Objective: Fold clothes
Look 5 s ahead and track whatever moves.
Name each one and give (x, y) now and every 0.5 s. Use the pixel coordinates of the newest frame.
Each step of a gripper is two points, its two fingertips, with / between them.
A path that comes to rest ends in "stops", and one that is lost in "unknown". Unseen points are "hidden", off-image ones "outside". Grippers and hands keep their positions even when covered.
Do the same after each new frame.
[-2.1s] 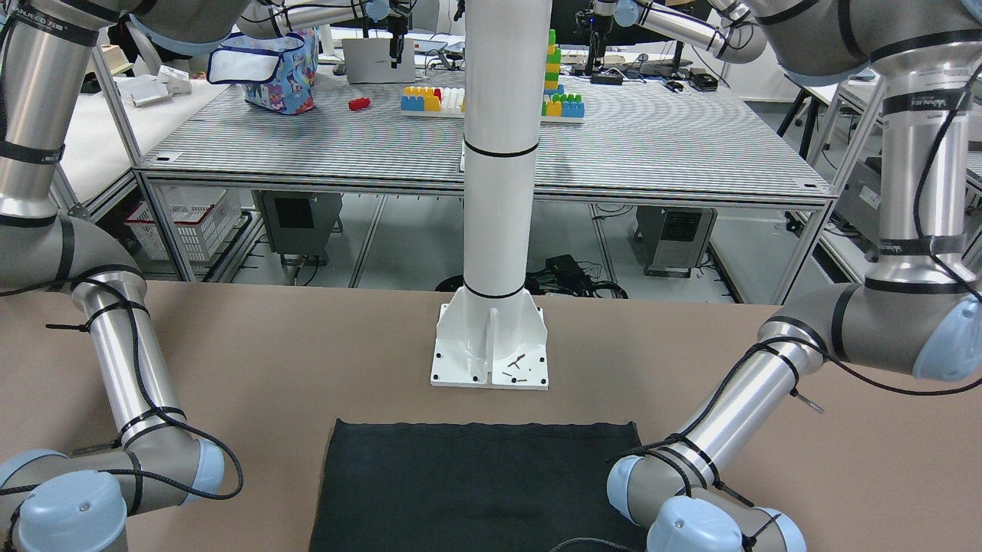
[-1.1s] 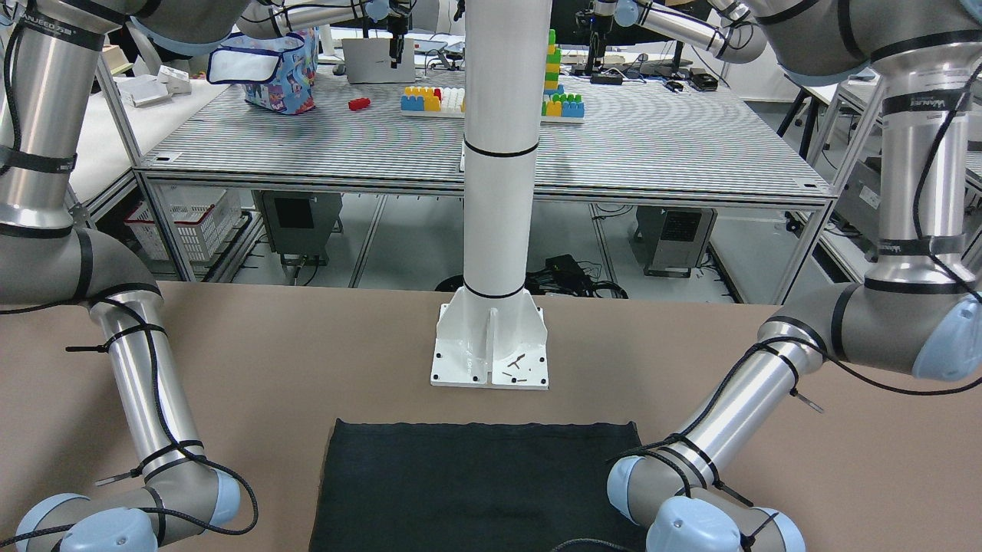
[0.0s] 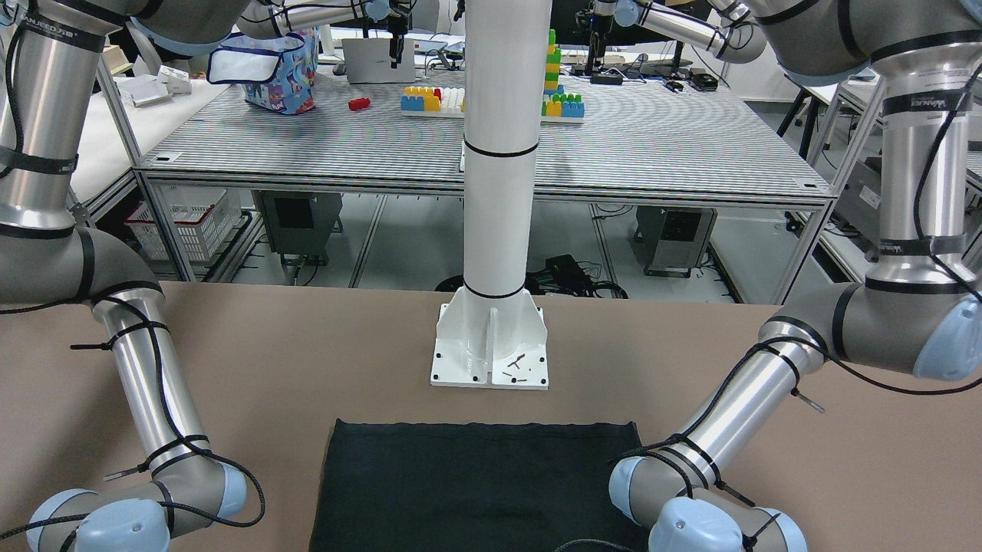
left gripper: outside outside outside outside outside outside outside (345, 537)/(400, 537) (335, 499)/(386, 498) (318, 439)/(362, 434) (316, 423)/(359, 426)
right gripper: outside outside outside outside outside outside outside (648, 544)/(695, 550) (636, 505)/(680, 512) (616, 440)/(655, 450) (619, 427)/(652, 436)

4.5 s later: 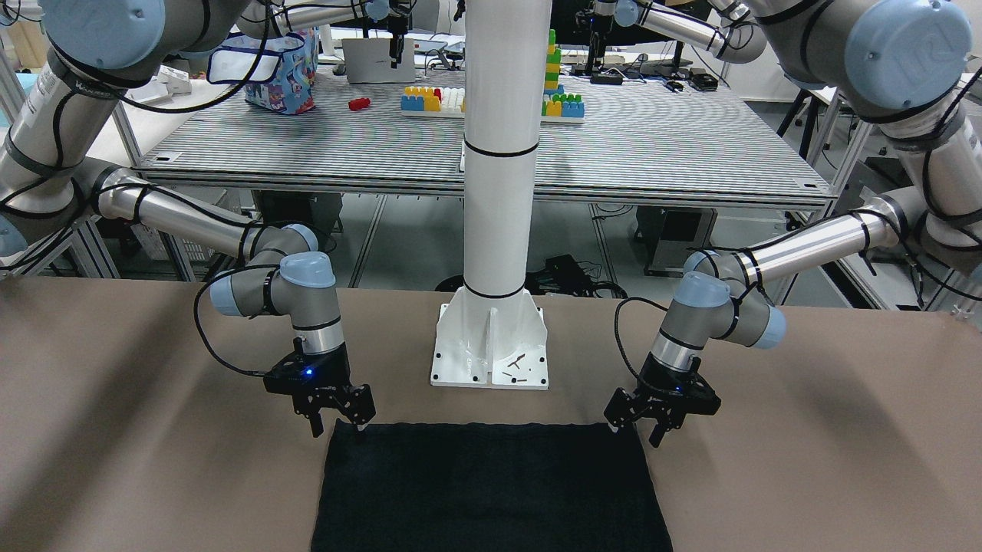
left gripper: (318, 435)/(361, 431) (316, 423)/(359, 426) (316, 420)/(359, 425) (316, 420)/(359, 425) (318, 420)/(361, 425) (323, 422)/(355, 426) (329, 425)/(349, 427) (335, 427)/(343, 428) (335, 439)/(341, 439) (333, 452)/(340, 452) (333, 448)/(341, 448)
right gripper: (615, 437)/(654, 446) (619, 427)/(652, 436) (623, 426)/(644, 433) (626, 428)/(640, 432) (630, 431)/(636, 432) (629, 430)/(634, 432) (628, 430)/(632, 431) (626, 429)/(631, 431) (624, 430)/(629, 432) (621, 430)/(626, 433) (618, 417)/(624, 420)

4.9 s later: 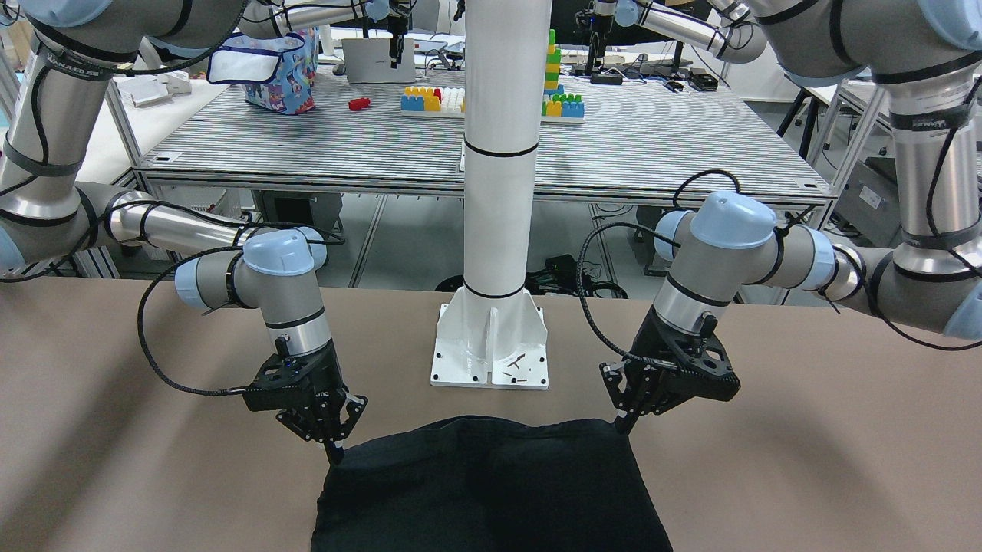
black T-shirt: (493, 491) (494, 467) (495, 443) (495, 438) (494, 466) (496, 485) (500, 495) (504, 505) stops
left gripper: (331, 462)/(339, 462) (340, 401)/(347, 401) (348, 341)/(354, 340) (345, 327)/(351, 326) (324, 390)/(331, 388) (313, 423)/(321, 420) outside outside outside outside outside
right gripper: (618, 431)/(624, 434) (617, 371)/(622, 374) (615, 311)/(620, 315) (627, 304)/(632, 308) (662, 382)/(667, 386) (680, 423)/(686, 428) outside outside outside outside outside

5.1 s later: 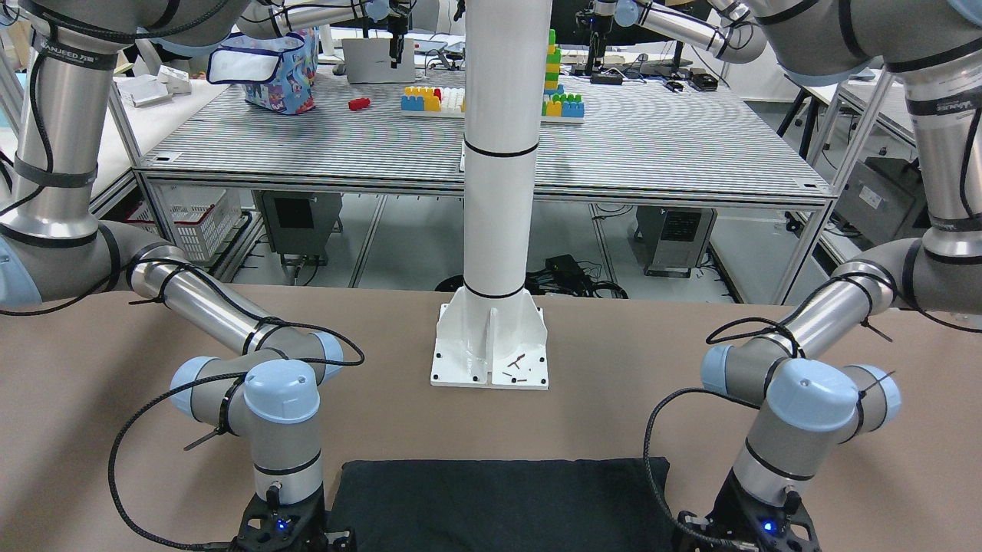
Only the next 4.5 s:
black T-shirt: (503, 508) (503, 508) (503, 508) (503, 508) (503, 508) (503, 508) (492, 510) (483, 513) (477, 514) (476, 520)
right gripper: outside outside outside (640, 468)/(679, 487) (641, 468)/(671, 486) (651, 475)/(658, 480) (688, 520)/(695, 523) (714, 550)/(720, 550) outside outside

